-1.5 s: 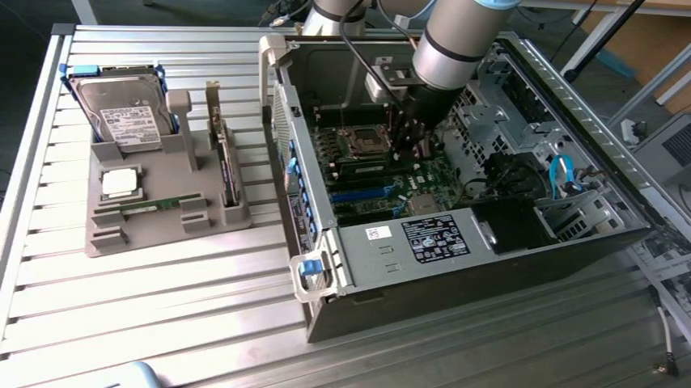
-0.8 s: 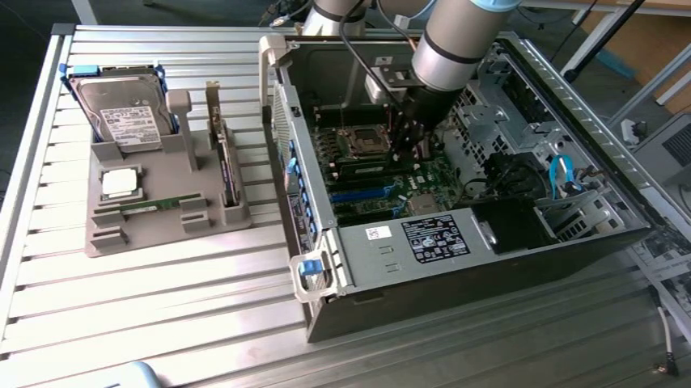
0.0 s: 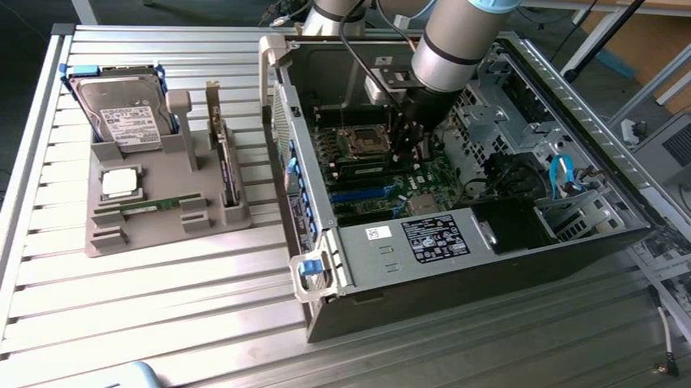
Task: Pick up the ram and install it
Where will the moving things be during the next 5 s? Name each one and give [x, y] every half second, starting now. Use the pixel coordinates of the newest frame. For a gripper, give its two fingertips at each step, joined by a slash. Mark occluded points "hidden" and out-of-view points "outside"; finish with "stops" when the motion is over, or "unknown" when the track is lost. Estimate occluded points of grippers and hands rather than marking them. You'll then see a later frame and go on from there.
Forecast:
black robot gripper: [394, 165]/[393, 161] [395, 166]/[392, 159] [395, 167]/[392, 157] [395, 167]/[392, 157] [395, 167]/[392, 157] [395, 167]/[392, 157] [396, 166]/[393, 156] [397, 164]/[393, 154] [398, 161]/[394, 152] stops

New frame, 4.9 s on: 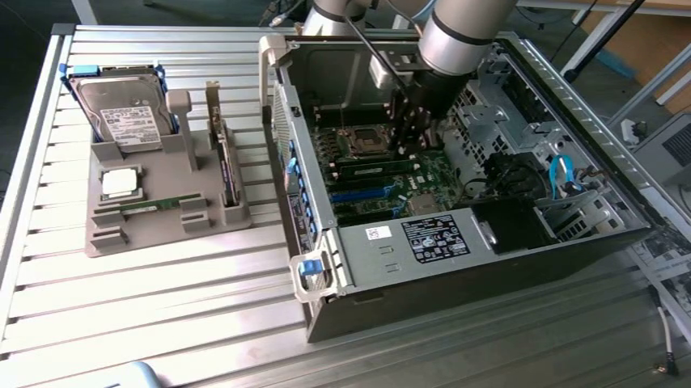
black robot gripper: [399, 157]/[396, 148] [401, 154]/[398, 145] [403, 151]/[399, 142] [404, 148]/[401, 138] [406, 145]/[402, 135] [407, 142]/[403, 133] [408, 140]/[404, 130] [409, 137]/[406, 128] [411, 133]/[408, 124] stops

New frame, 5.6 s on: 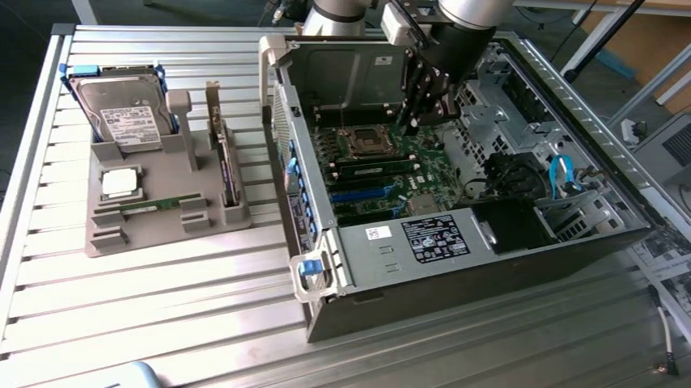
black robot gripper: [411, 130]/[408, 122] [411, 130]/[408, 122] [411, 129]/[409, 123] [410, 128]/[409, 124] [411, 127]/[410, 124] [413, 127]/[412, 124] [419, 127]/[418, 123] [423, 126]/[422, 123] [427, 126]/[426, 123] [431, 126]/[430, 123] [434, 125]/[433, 122]

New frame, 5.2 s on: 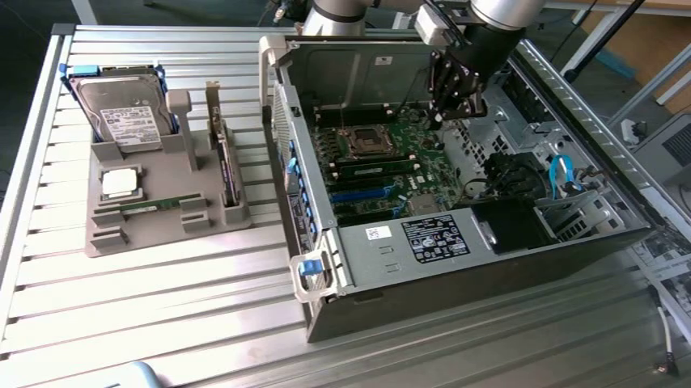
black robot gripper: [435, 125]/[434, 122] [434, 127]/[433, 124] [433, 128]/[432, 125] [431, 133]/[430, 130] [429, 137]/[427, 134] [426, 141]/[425, 138] [425, 145]/[424, 142] [423, 149]/[422, 146] stops

